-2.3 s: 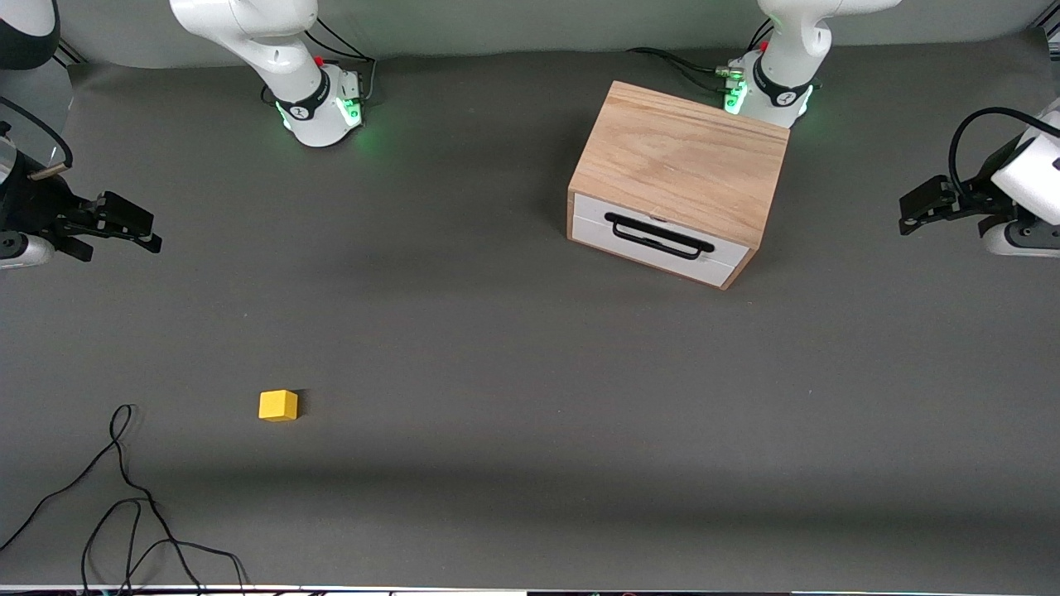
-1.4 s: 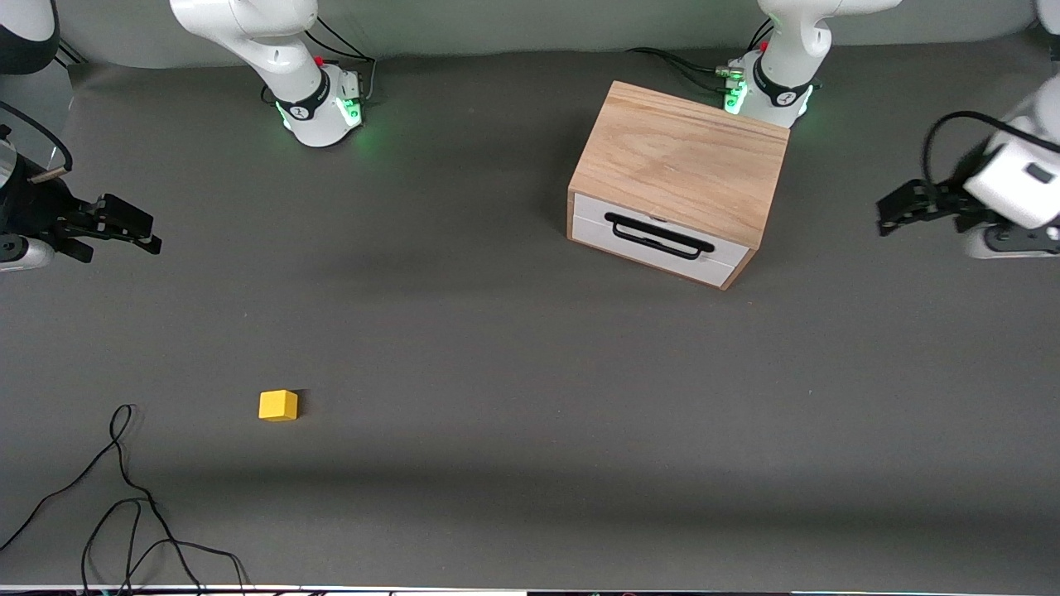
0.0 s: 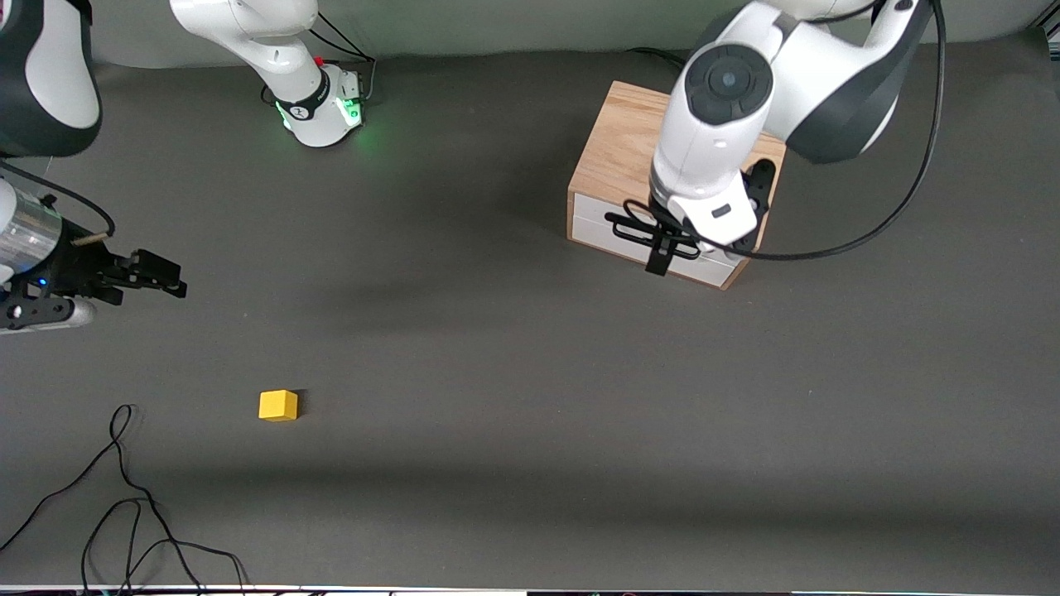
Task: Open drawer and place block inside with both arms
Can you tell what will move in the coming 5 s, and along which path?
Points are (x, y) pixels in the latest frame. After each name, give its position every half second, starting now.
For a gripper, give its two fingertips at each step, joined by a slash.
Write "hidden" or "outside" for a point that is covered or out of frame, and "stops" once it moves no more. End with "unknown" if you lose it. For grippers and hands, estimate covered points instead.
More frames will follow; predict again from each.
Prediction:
white-fronted wooden drawer: (669, 204) (669, 204) (669, 204) (669, 204) (668, 207) (663, 219) (656, 238) (650, 257) (644, 272) stops
robot's left gripper: (656, 263)/(673, 210) (650, 289)/(666, 241) (646, 286)/(662, 242) (641, 285)/(658, 242) (638, 290)/(655, 246) (636, 305)/(651, 261) (622, 328)/(639, 284) (611, 355)/(627, 310) (606, 372)/(621, 327) (621, 386)/(636, 336) (746, 326)/(778, 275)
robot's right gripper: (124, 299)/(183, 292) (142, 325)/(198, 320) (155, 344)/(210, 339) (169, 367)/(222, 362) (214, 400)/(261, 396) (240, 412)/(284, 408) (257, 415)/(301, 410) (262, 412)/(305, 408) (263, 413)/(305, 408) (271, 413)/(301, 409) (271, 417)/(297, 414)

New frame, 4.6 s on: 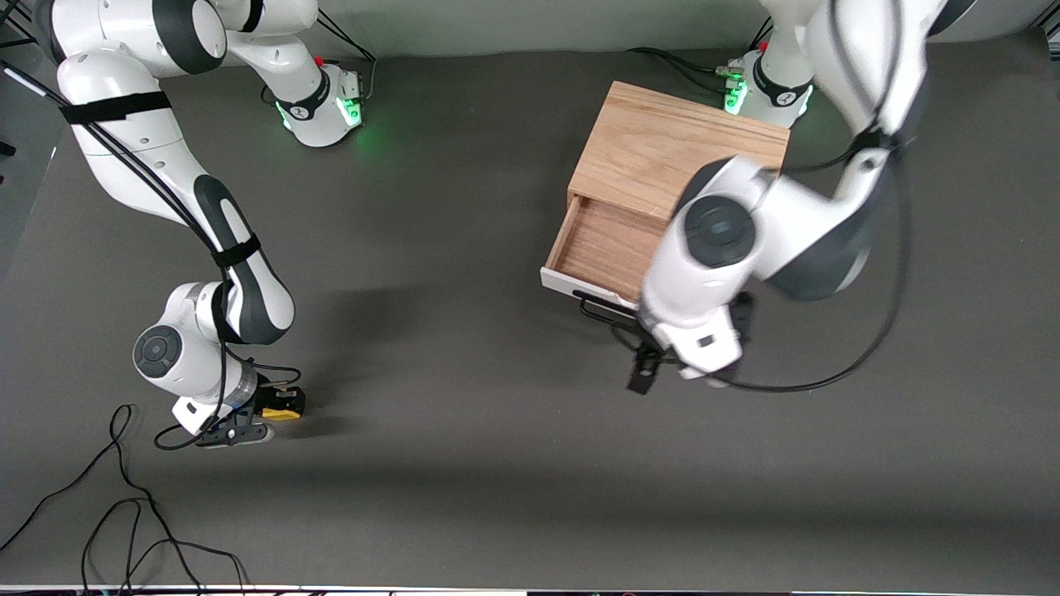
yellow block: (282, 404) (282, 393) (283, 381) (308, 354) (413, 293) hidden hidden hidden hidden hidden hidden
robot's left gripper: (636, 381)/(653, 330) (774, 311)/(812, 262) (874, 252)/(936, 229) (895, 238)/(965, 237) (891, 235)/(960, 234) (900, 244)/(971, 244) (893, 257)/(963, 259) (909, 252)/(980, 253) (903, 249)/(975, 250) (910, 226)/(982, 226) (901, 216)/(972, 217)
robot's right gripper: (272, 413)/(300, 409) (269, 420)/(294, 417) (258, 411)/(285, 409) (289, 359)/(322, 361) (399, 298)/(434, 301) (534, 252)/(566, 260) (589, 251)/(617, 260) (598, 250)/(624, 259) (601, 256)/(627, 265) (602, 263)/(630, 272) (599, 258)/(643, 272)

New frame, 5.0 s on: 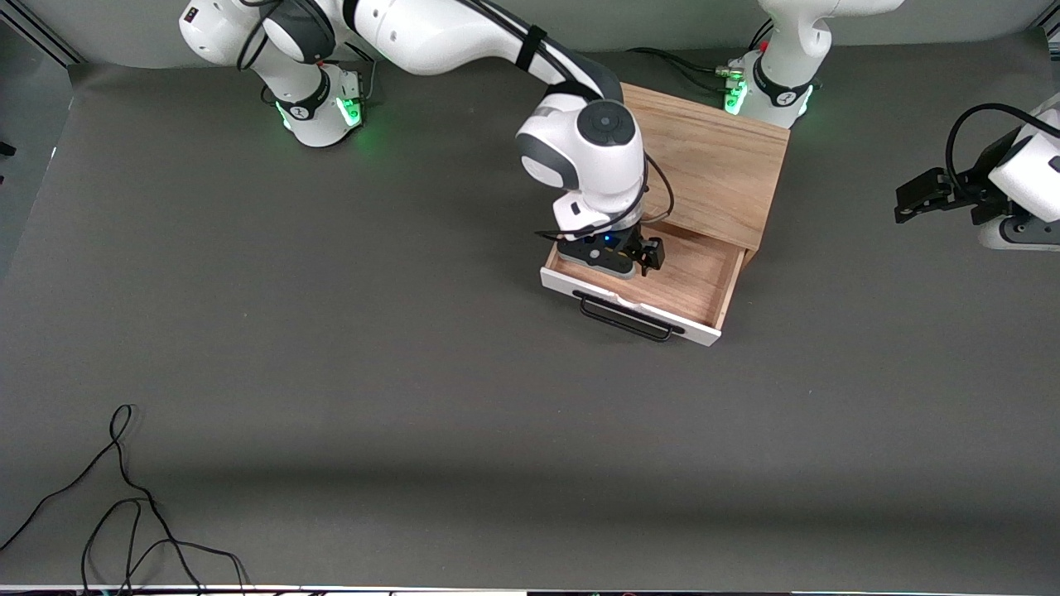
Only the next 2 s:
robot's right gripper: (598, 257)/(643, 272) (535, 274)/(587, 292) (349, 319)/(405, 331) (179, 293)/(236, 301) (95, 271)/(153, 276)

